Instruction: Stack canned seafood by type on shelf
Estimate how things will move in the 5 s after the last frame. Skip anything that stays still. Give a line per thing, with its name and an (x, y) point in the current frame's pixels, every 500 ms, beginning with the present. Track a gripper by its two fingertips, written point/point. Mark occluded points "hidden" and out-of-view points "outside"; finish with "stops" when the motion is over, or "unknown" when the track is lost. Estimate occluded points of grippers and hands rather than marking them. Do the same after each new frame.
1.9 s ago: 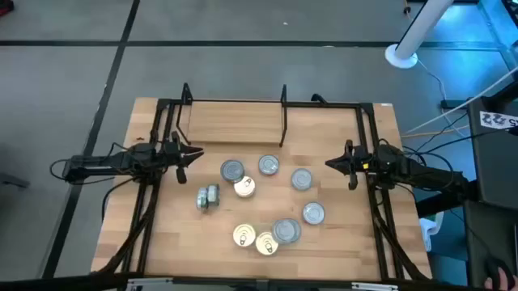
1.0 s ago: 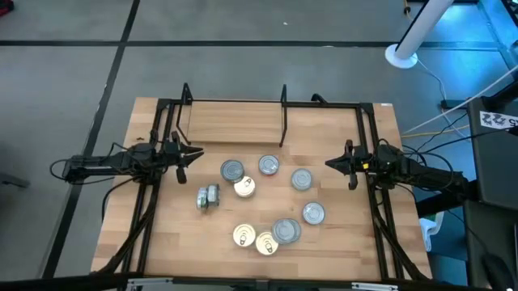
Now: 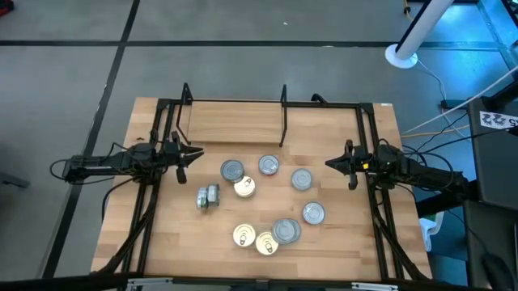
robot's left gripper: (204, 151)/(204, 154) (204, 151)/(204, 154) (204, 150)/(204, 153) (201, 144)/(201, 147) (210, 145)/(211, 147) (223, 143)/(224, 146) (239, 145)/(240, 148) (245, 147)/(246, 150) stops
robot's right gripper: (325, 164)/(325, 164) (325, 162)/(325, 162) (326, 160)/(326, 154) (326, 159)/(326, 149) (317, 160)/(318, 149) (308, 160)/(310, 148) (296, 168)/(294, 155) (282, 175)/(279, 163) (274, 179)/(270, 167) (277, 177)/(274, 168) (276, 175)/(274, 170)

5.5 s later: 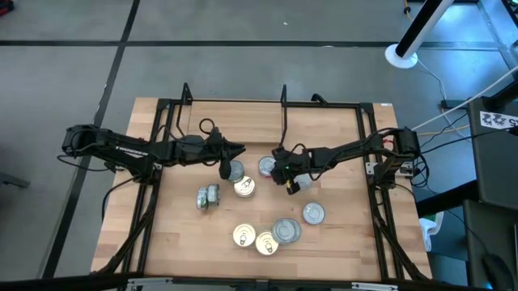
silver can with red label: (268, 167) (266, 167) (264, 167) (263, 165) (262, 163) (262, 161) (259, 155) (257, 148) (262, 124) (265, 115) (265, 115)
robot's right gripper: (273, 176)/(271, 172) (274, 177)/(272, 173) (274, 177)/(273, 173) (272, 172)/(272, 172) (268, 171)/(268, 171) (266, 169)/(266, 169) (260, 165)/(260, 165) (259, 154)/(259, 154) (264, 131)/(264, 131) (265, 120)/(265, 120) (266, 119)/(266, 119)

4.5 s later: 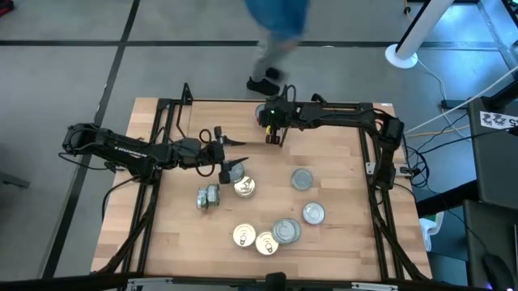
robot's left gripper: (247, 145)/(249, 158) (247, 145)/(249, 158) (247, 145)/(249, 158) (247, 145)/(249, 158) (247, 145)/(249, 158) (247, 145)/(249, 158) (247, 146)/(249, 158) (262, 149)/(264, 160) (289, 167)/(292, 176) (290, 172)/(295, 178) (287, 176)/(294, 181)
robot's right gripper: (265, 120)/(265, 120) (266, 119)/(266, 119) (266, 120)/(267, 119) (266, 122)/(267, 117) (263, 123)/(263, 117) (273, 142)/(272, 135) (299, 168)/(298, 160) (314, 180)/(316, 173) (318, 176)/(320, 170) (314, 175)/(316, 171) (313, 174)/(316, 169)

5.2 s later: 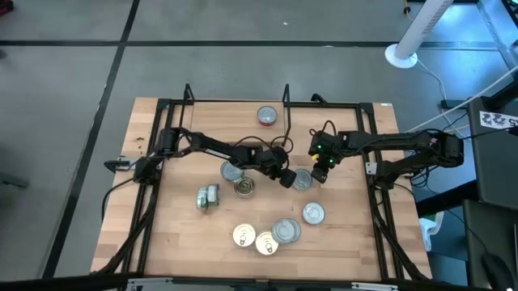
robot's right gripper: (313, 173)/(315, 169) (313, 173)/(315, 168) (313, 172)/(316, 168) (313, 170)/(316, 166) (312, 169)/(318, 163) (312, 179)/(317, 174) (315, 185)/(320, 182) (313, 184)/(315, 179) (315, 192)/(315, 184) (305, 187)/(306, 178) (307, 185)/(307, 176)

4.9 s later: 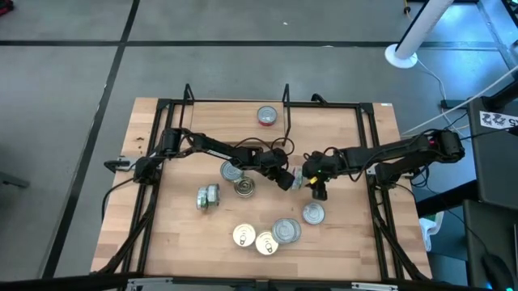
robot's left gripper: (289, 179)/(289, 179) (289, 178)/(289, 178) (290, 175)/(290, 175) (289, 175)/(289, 175) (277, 160)/(277, 160) (272, 157)/(272, 157) (272, 160)/(272, 160) (279, 168)/(279, 168) (280, 170)/(280, 170) (280, 169)/(280, 169) (265, 148)/(265, 148)
robot's right gripper: (306, 186)/(306, 177) (306, 183)/(305, 173) (302, 184)/(298, 174) (304, 183)/(297, 175) (304, 180)/(297, 173) (303, 178)/(295, 173) (298, 178)/(291, 172) stops

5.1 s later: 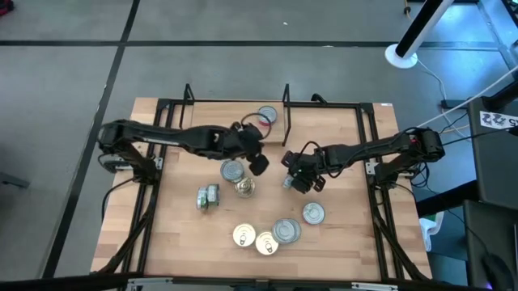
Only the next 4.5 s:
silver can with pale label: (289, 180) (265, 159) (256, 146) (249, 133) (247, 132) (247, 132) (246, 134) (244, 133) stops
robot's left gripper: (263, 145)/(263, 145) (252, 133)/(252, 133) (248, 127)/(248, 127) (246, 122)/(246, 122) (246, 123)/(246, 123) (246, 123)/(246, 123) (239, 129)/(239, 129) (242, 144)/(242, 144) stops
robot's right gripper: (294, 177)/(289, 172) (271, 157)/(268, 151) (255, 138)/(254, 131) (253, 134)/(252, 128) (252, 134)/(251, 128) (252, 134)/(251, 128) (253, 137)/(251, 126) (255, 133)/(254, 122) stops

